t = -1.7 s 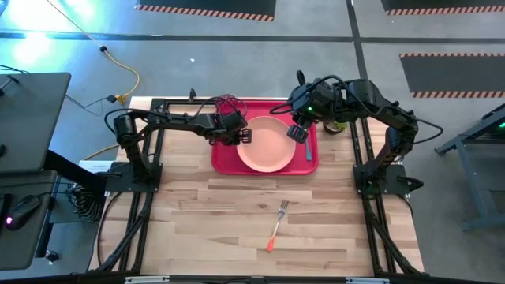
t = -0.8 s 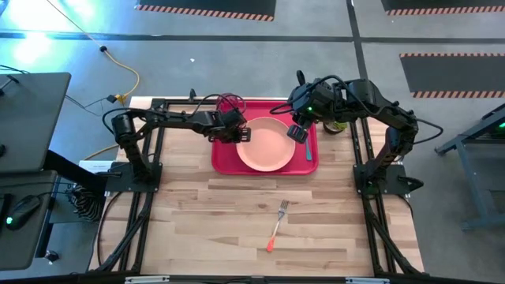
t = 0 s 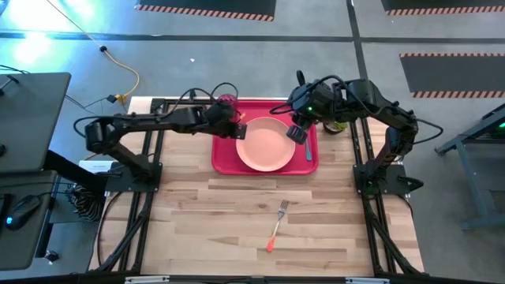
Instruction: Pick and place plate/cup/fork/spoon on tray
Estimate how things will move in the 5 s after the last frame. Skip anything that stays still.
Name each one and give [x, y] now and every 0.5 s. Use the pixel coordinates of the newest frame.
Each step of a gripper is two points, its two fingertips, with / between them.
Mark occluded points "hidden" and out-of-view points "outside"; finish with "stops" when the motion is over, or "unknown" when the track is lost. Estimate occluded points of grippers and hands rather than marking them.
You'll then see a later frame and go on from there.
robot's left gripper: [238, 132]/[241, 133] [232, 123]/[234, 125] [218, 113]/[219, 116] [215, 116]/[216, 120] [213, 111]/[215, 115] stops
robot's right gripper: [291, 115]/[293, 110] [290, 122]/[293, 119] [294, 142]/[298, 139] [293, 159]/[297, 156] [293, 159]/[296, 157] [289, 161]/[293, 160] [287, 157]/[291, 155] [286, 156]/[290, 154] [284, 167]/[288, 165] [282, 167]/[286, 165] [283, 159]/[286, 158]

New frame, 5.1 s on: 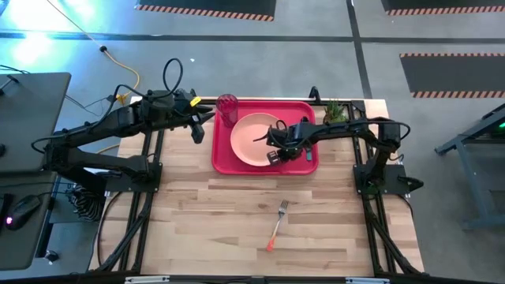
fork with orange handle: [277, 226] [277, 226] [277, 226] [277, 226] [277, 226] [277, 226] [278, 226] [280, 221] [285, 195] [294, 166] [296, 155]
robot's right gripper: [283, 160]/[287, 159] [276, 175]/[280, 174] [276, 201]/[280, 201] [279, 213]/[283, 214] [277, 219]/[281, 220] [277, 217]/[281, 219] [280, 218]/[281, 219] [281, 211]/[282, 211] [284, 187]/[284, 187] [294, 152]/[294, 152] [297, 130]/[297, 130]

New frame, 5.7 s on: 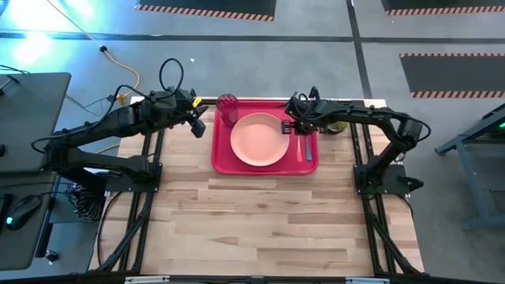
robot's right gripper: [297, 132]/[297, 132] [296, 133]/[296, 133] [296, 127]/[296, 127] [295, 134]/[295, 134] [296, 137]/[296, 137] [295, 136]/[295, 136] [294, 136]/[296, 136] [294, 132]/[296, 132] [291, 139]/[293, 139] [273, 123]/[275, 122] [268, 105]/[270, 104]

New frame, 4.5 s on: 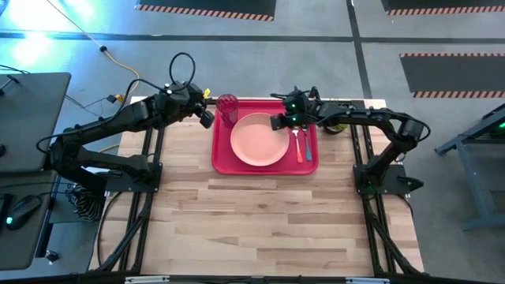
robot's left gripper: [207, 95]/[210, 97] [207, 94]/[210, 97] [207, 94]/[210, 97] [207, 94]/[211, 97] [207, 94]/[211, 97] [207, 94]/[210, 97] [207, 94]/[211, 97] [208, 95]/[211, 97] [214, 102]/[216, 105] [223, 128]/[225, 132] [213, 155]/[213, 159]
robot's right gripper: [273, 123]/[275, 122] [268, 105]/[270, 104] [282, 122]/[284, 120] [282, 135]/[287, 133] [280, 144]/[284, 141] [280, 150]/[285, 147] [284, 150]/[288, 146] [281, 150]/[286, 147] [270, 142]/[273, 138] [250, 149]/[253, 144] [236, 165]/[238, 157]

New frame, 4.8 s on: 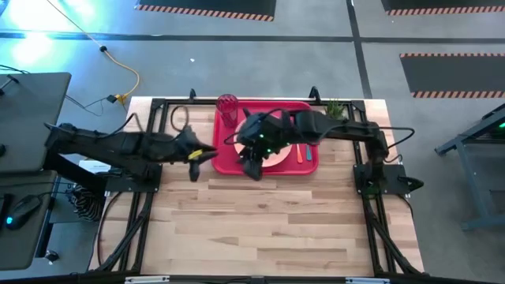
robot's left gripper: [217, 148]/[218, 152] [206, 165]/[206, 169] [200, 169]/[200, 172] [199, 166]/[199, 170] [198, 157]/[198, 161] [196, 148]/[197, 152] [198, 151]/[199, 154] [200, 162]/[200, 166] stops
robot's right gripper: [239, 161]/[241, 155] [241, 165]/[242, 157] [276, 138]/[279, 130] [314, 137]/[316, 130] [329, 149]/[330, 143] [333, 149]/[334, 143] [325, 149]/[327, 144] [319, 156]/[320, 151] stops

